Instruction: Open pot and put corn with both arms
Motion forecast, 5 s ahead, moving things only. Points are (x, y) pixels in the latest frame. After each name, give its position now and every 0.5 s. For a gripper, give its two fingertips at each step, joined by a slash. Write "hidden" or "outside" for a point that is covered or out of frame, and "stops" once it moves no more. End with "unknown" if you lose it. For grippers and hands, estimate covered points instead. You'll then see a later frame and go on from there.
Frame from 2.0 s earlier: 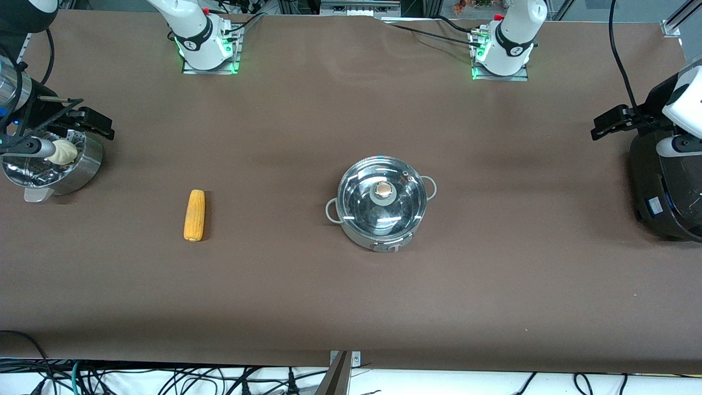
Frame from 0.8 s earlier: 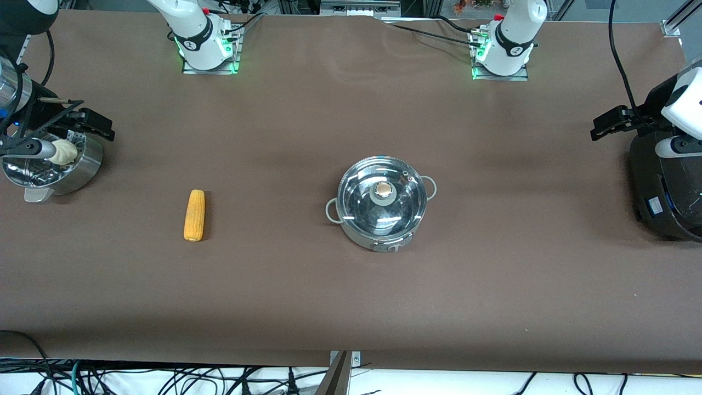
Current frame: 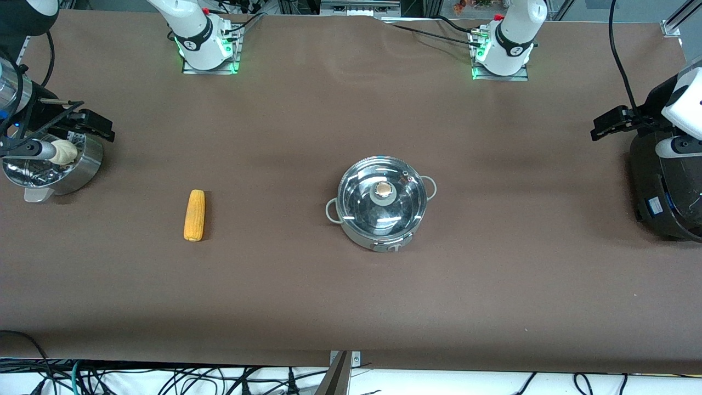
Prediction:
robot's left gripper: (594, 136)/(637, 133) (594, 136)/(637, 133) (594, 136)/(637, 133) (594, 136)/(637, 133) (596, 136)/(639, 133) (599, 139)/(641, 135) (586, 138)/(629, 136) (563, 141)/(605, 142) (500, 164)/(536, 162) (459, 169)/(493, 164) (417, 164)/(448, 155)
robot's right gripper: (68, 135)/(111, 138) (66, 135)/(109, 138) (76, 153)/(117, 156) (93, 180)/(131, 182) (136, 222)/(169, 223) (161, 230)/(191, 230) (170, 224)/(199, 225) (174, 222)/(203, 222) (185, 222)/(203, 222) (190, 223)/(198, 223) (190, 224)/(199, 223)

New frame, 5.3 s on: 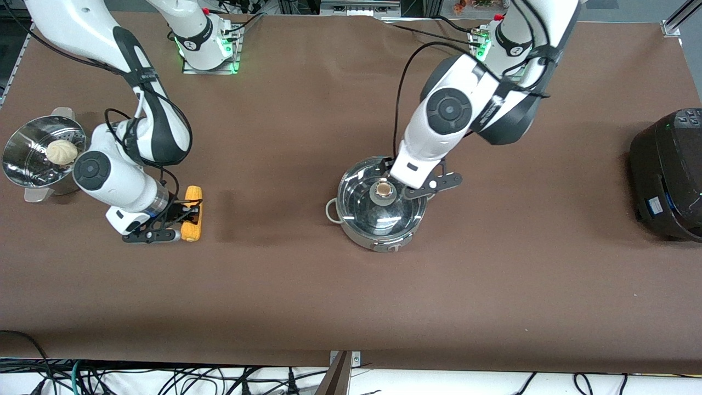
yellow corn cob: (192, 213) (163, 196) (137, 178) (163, 174) (174, 171) (190, 170) (236, 172) (328, 181) (375, 189) (385, 192) (384, 198)
glass pot lid with knob: (382, 195) (382, 195) (382, 195) (382, 195) (382, 195) (429, 185) (490, 172) (550, 166) (542, 181) (518, 188) (511, 191)
robot's left gripper: (390, 172)/(421, 163) (369, 188)/(400, 181) (366, 195)/(397, 190) (368, 197)/(397, 192) (375, 195)/(392, 193) (405, 182)/(424, 180) (489, 169)/(509, 172) (558, 162)/(578, 167) (540, 178)/(557, 184) (515, 185)/(530, 190) (510, 187)/(524, 191)
robot's right gripper: (186, 221)/(194, 221) (157, 208)/(167, 208) (130, 190)/(141, 189) (156, 185)/(168, 185) (168, 182)/(179, 182) (169, 182)/(181, 182) (224, 182)/(236, 181) (329, 193)/(340, 193) (370, 195)/(380, 196) (381, 199)/(390, 199) (375, 200)/(391, 202)

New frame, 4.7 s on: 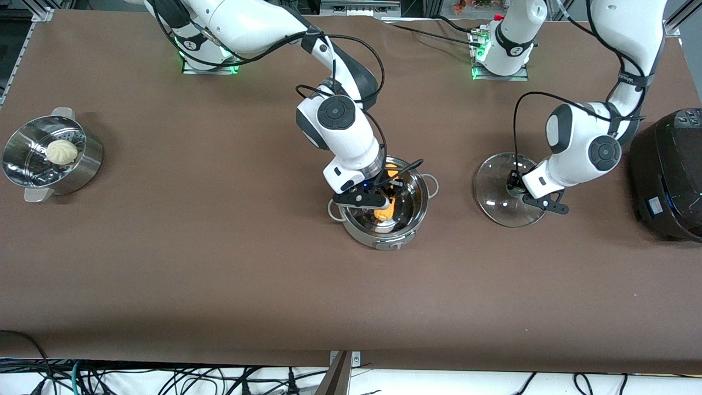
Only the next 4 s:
yellow corn cob: (386, 193) (384, 200) (380, 203) stops
robot's left gripper: (510, 187)/(525, 191) (508, 187)/(525, 192) (509, 179)/(537, 188) (537, 172)/(569, 180) (587, 147)/(627, 157) (624, 116)/(671, 124) (621, 118)/(671, 121) (617, 116)/(666, 118) (617, 115)/(666, 117)
robot's right gripper: (380, 200)/(389, 200) (371, 199)/(394, 202) (360, 193)/(393, 194) (238, 194)/(277, 186) (117, 176)/(159, 173) (75, 177)/(115, 175) (42, 130)/(85, 129) (57, 127)/(99, 124) (54, 141)/(97, 138)

